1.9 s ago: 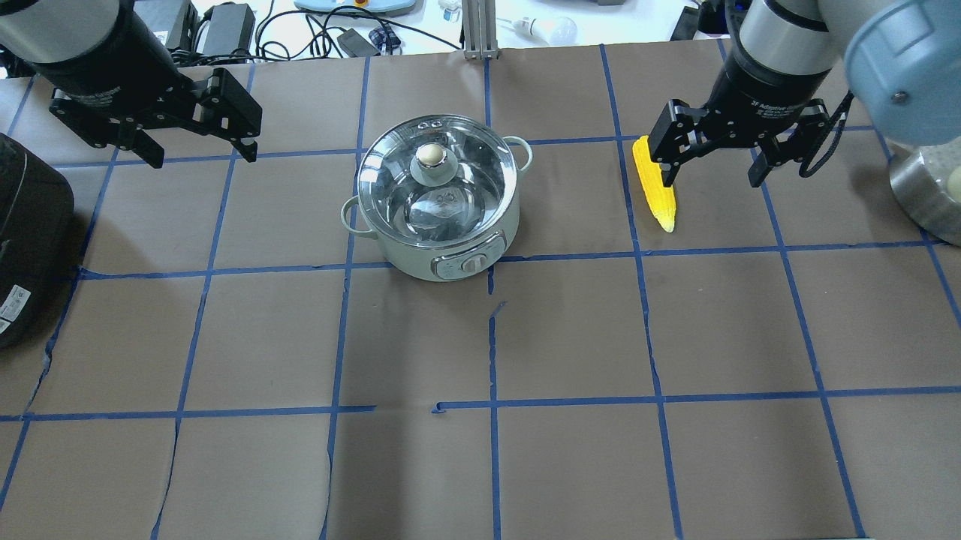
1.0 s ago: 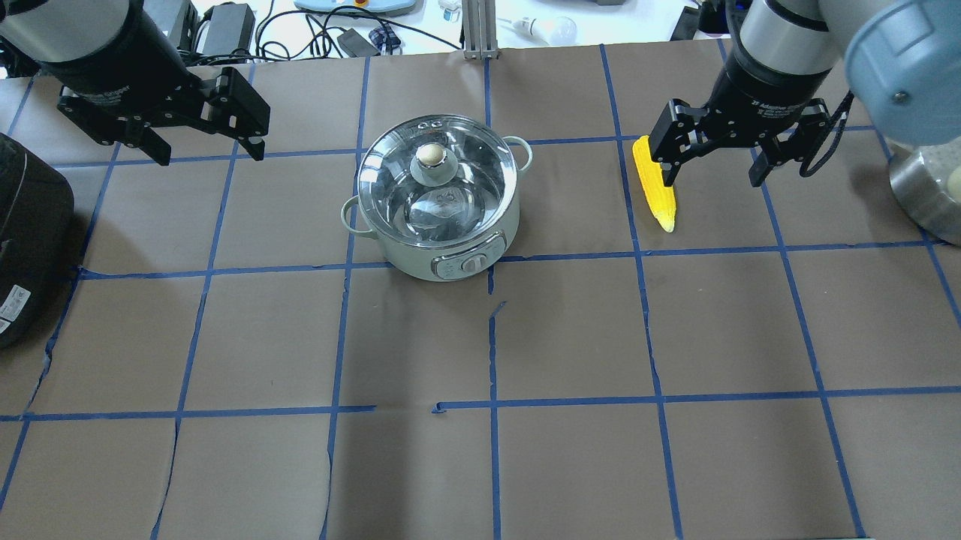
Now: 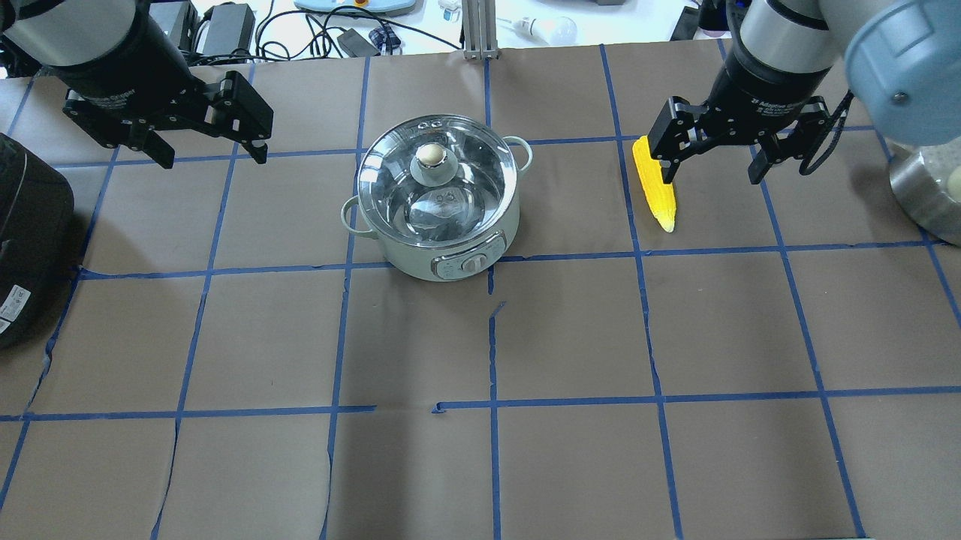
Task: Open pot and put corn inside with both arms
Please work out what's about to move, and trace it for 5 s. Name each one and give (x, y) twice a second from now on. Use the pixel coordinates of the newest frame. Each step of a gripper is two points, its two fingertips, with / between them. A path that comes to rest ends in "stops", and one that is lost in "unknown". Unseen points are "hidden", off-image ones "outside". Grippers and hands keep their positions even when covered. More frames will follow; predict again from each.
glass pot lid: (437, 180) (437, 180) (437, 180) (437, 180) (437, 180) (437, 180) (437, 180) (435, 178) (430, 173) (413, 166) (337, 144)
yellow corn cob: (655, 183) (655, 183) (655, 183) (655, 183) (655, 183) (655, 183) (655, 183) (656, 178) (659, 165) (660, 152) (649, 136)
robot's left gripper: (177, 162)/(262, 156) (179, 161)/(264, 154) (251, 108)/(328, 95) (367, 114)/(431, 102) (398, 141)/(456, 132) (416, 157)/(474, 149) (416, 157)/(469, 150) (409, 160)/(452, 155) (410, 167)/(442, 164) (401, 148)/(434, 144) (302, 118)/(337, 114)
robot's right gripper: (669, 177)/(749, 178) (672, 176)/(753, 177) (674, 171)/(754, 173) (672, 156)/(742, 158) (652, 151)/(712, 150) (640, 168)/(694, 166) (635, 182)/(683, 181) (635, 189)/(682, 187) (650, 186)/(671, 185) (656, 157)/(674, 157) (645, 137)/(664, 137)

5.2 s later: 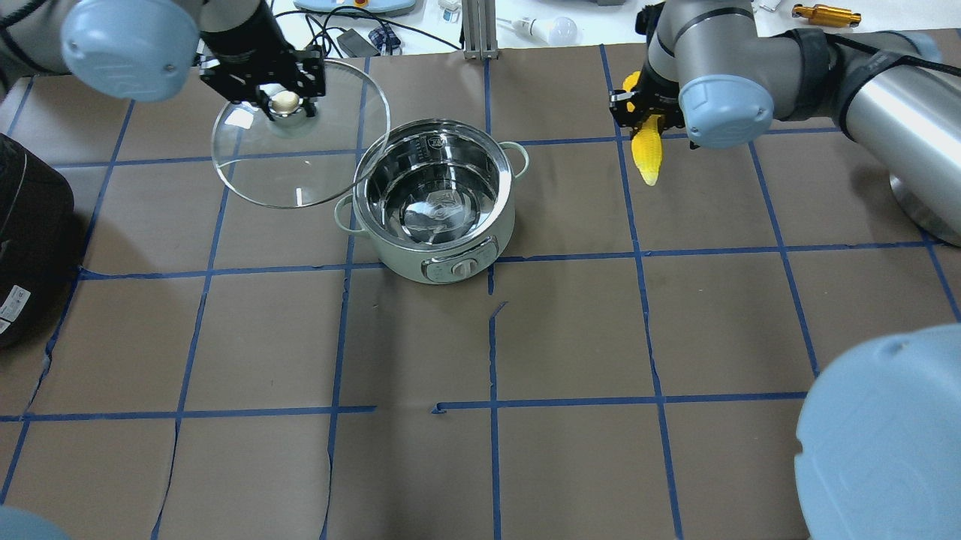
glass pot lid: (300, 133) (219, 198) (189, 237) (191, 257) (194, 261) (195, 264) (198, 266) stops
yellow corn cob: (644, 129) (507, 131) (446, 151) (435, 179) (440, 195) stops
robot's left gripper: (231, 120)/(265, 116) (165, 184)/(196, 182) (168, 225)/(196, 225) (174, 244)/(201, 244) (176, 246)/(202, 247) (178, 249)/(204, 250) (177, 249)/(204, 250) (159, 230)/(202, 231) (176, 164)/(227, 163) (233, 133)/(298, 132) (214, 141)/(291, 138)
robot's right gripper: (604, 126)/(624, 127) (489, 110)/(511, 113) (425, 149)/(446, 151) (430, 174)/(450, 174) (434, 187)/(454, 186) (414, 173)/(471, 172) (452, 153)/(516, 155) (589, 159)/(664, 158) (657, 182)/(738, 178) (689, 174)/(772, 165) (693, 178)/(777, 169)

